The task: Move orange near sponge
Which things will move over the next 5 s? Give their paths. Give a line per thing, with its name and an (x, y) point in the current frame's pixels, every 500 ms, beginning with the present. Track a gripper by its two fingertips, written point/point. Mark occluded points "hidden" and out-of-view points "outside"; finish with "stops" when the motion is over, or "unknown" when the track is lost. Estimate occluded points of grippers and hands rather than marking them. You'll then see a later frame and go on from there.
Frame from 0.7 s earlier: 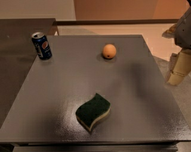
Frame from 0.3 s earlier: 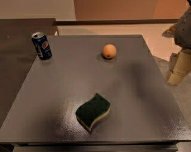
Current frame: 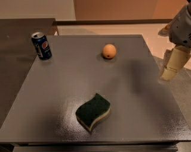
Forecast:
orange: (109, 51) (109, 51) (109, 51) (109, 51) (109, 51) (109, 51) (109, 51) (110, 51) (111, 50) (114, 52) (118, 59)
robot gripper: (163, 82)/(159, 34) (147, 73)/(150, 32) (132, 66)/(140, 31) (121, 63)/(130, 33) (113, 62)/(122, 36) (108, 62)/(116, 39) (104, 62)/(112, 40) (105, 58)/(110, 46) (107, 56)/(110, 45) (112, 59)/(114, 46) (117, 67)/(118, 53)

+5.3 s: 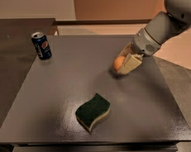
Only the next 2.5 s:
orange: (121, 64) (120, 73) (119, 79) (117, 85) (116, 87) (117, 88)
robot gripper: (120, 73)/(121, 58) (120, 82)/(119, 66) (119, 89)/(118, 72) (117, 94)/(116, 76) (116, 96)/(115, 78) (122, 106)/(116, 71)

